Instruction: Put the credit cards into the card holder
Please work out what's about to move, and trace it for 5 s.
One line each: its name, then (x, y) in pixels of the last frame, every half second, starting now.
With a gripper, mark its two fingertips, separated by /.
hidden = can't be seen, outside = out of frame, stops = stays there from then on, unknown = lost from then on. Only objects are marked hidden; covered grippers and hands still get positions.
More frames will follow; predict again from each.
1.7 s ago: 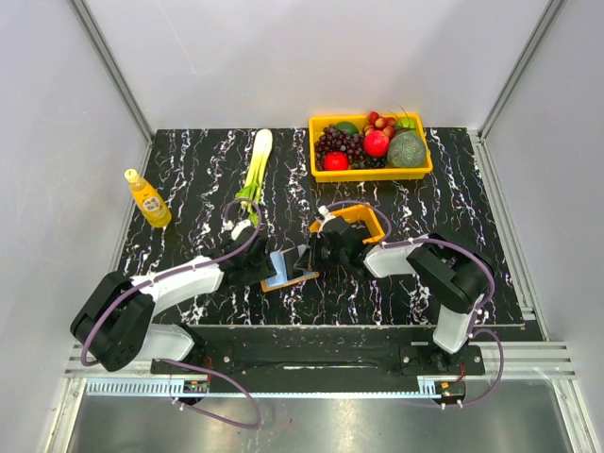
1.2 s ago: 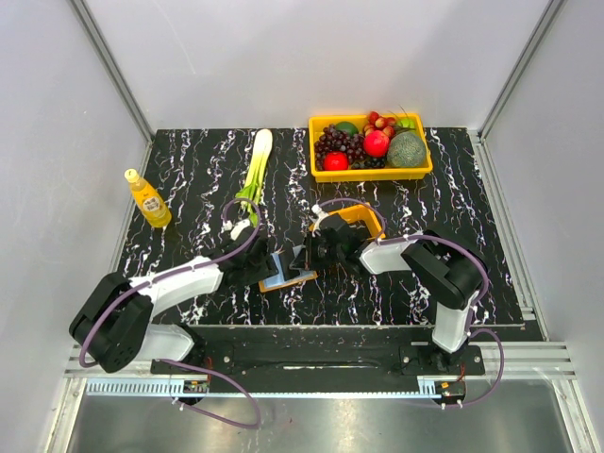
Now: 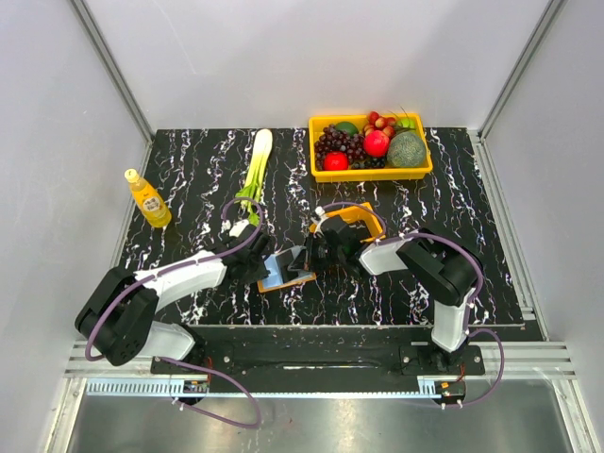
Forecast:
black credit card: (288, 266) (288, 266) (287, 266) (287, 267) (285, 267) (279, 268) (276, 269) (274, 269) stops
robot's left gripper: (260, 277)/(263, 276) (260, 277)/(262, 277) (260, 277)/(262, 277) (260, 277)/(262, 277) (260, 277)/(262, 277) (260, 277)/(263, 276) (260, 277)/(263, 276) (257, 277)/(266, 274) (245, 284)/(260, 277) (251, 279)/(262, 275) (252, 278)/(261, 274)
robot's right gripper: (290, 268)/(290, 268) (290, 267)/(290, 267) (287, 269)/(287, 269) (288, 268)/(293, 268) (292, 270)/(292, 270) (287, 272)/(288, 271) (285, 272)/(286, 272) stops

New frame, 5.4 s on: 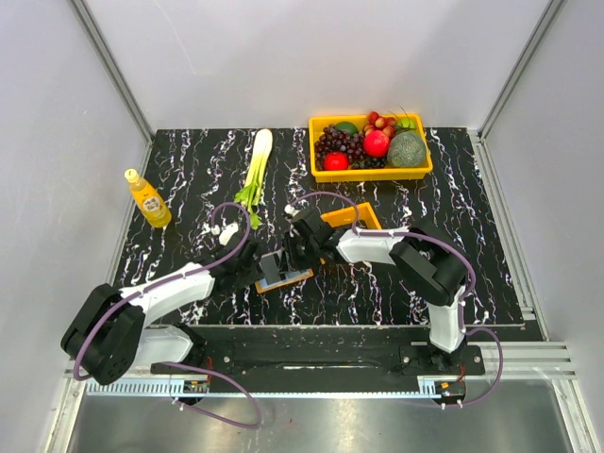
robot's right gripper: (280, 271)/(284, 270) (284, 267)/(284, 267) (281, 269)/(281, 269) (278, 271)/(281, 270) (275, 270)/(279, 270) (282, 252)/(289, 250) (289, 262)/(292, 262) (278, 267)/(282, 266) (273, 267)/(277, 266) (273, 268)/(277, 267) (285, 247)/(292, 245)

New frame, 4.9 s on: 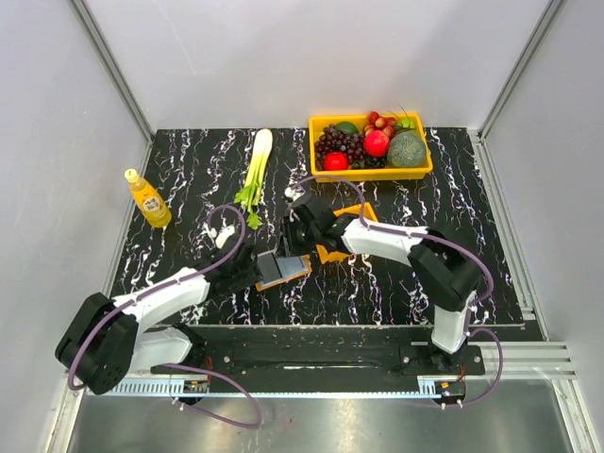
orange card holder: (281, 268) (281, 266) (283, 264) (281, 263) (281, 259) stops
robot's left gripper: (250, 280)/(260, 275) (247, 286)/(262, 278) (259, 281)/(272, 274) (260, 280)/(272, 274) (265, 268)/(278, 262) (278, 258)/(291, 252) (288, 248)/(301, 245) (284, 256)/(297, 253) (278, 265)/(290, 262) stops
robot's right gripper: (278, 254)/(285, 253) (304, 253)/(311, 252) (302, 260)/(310, 259) (299, 259)/(306, 259) (294, 263)/(301, 263) (293, 272)/(300, 271) (301, 260)/(308, 258) (304, 262)/(311, 260) (299, 262)/(306, 254) (296, 267)/(301, 257) (295, 259)/(296, 258)

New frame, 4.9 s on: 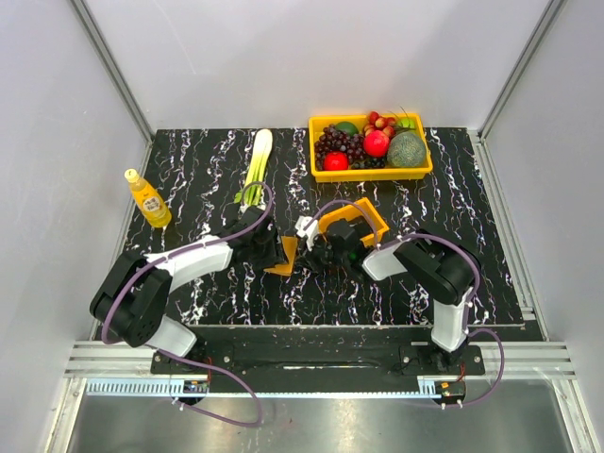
orange card holder: (281, 256) (289, 261) (287, 271) (292, 274) (309, 278) stops
robot's left gripper: (275, 264)/(287, 261) (271, 262)/(283, 258) (270, 264)/(280, 261) (282, 266)/(289, 264) (292, 273)/(298, 273) (293, 270)/(301, 270) (297, 277)/(304, 277) stops
robot's right gripper: (295, 259)/(296, 256) (299, 264)/(299, 264) (295, 269)/(295, 269) (295, 269)/(298, 265) (305, 259)/(312, 251) (324, 267)/(329, 265) (322, 266)/(328, 267) (328, 273)/(335, 273) (323, 268)/(331, 268) (324, 270)/(330, 270) (329, 269)/(329, 269)

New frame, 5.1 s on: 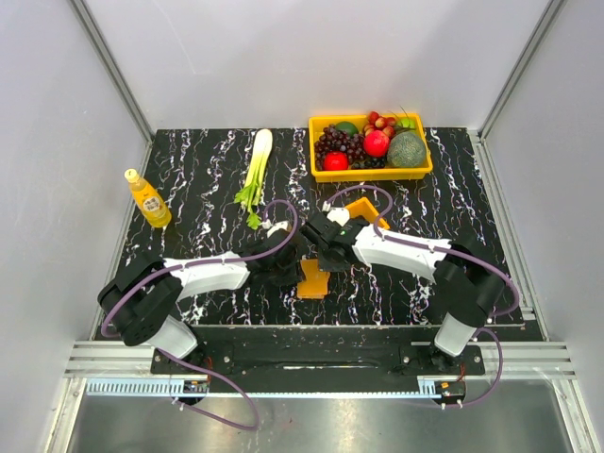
robot's right gripper: (329, 268)/(329, 268) (325, 267)/(326, 267) (323, 267)/(327, 267) (325, 268)/(328, 268) (325, 268)/(329, 268) (325, 266)/(328, 266) (325, 266)/(326, 266) (325, 268)/(328, 267) (326, 267)/(326, 267) (319, 271)/(319, 271) (317, 275)/(317, 275)

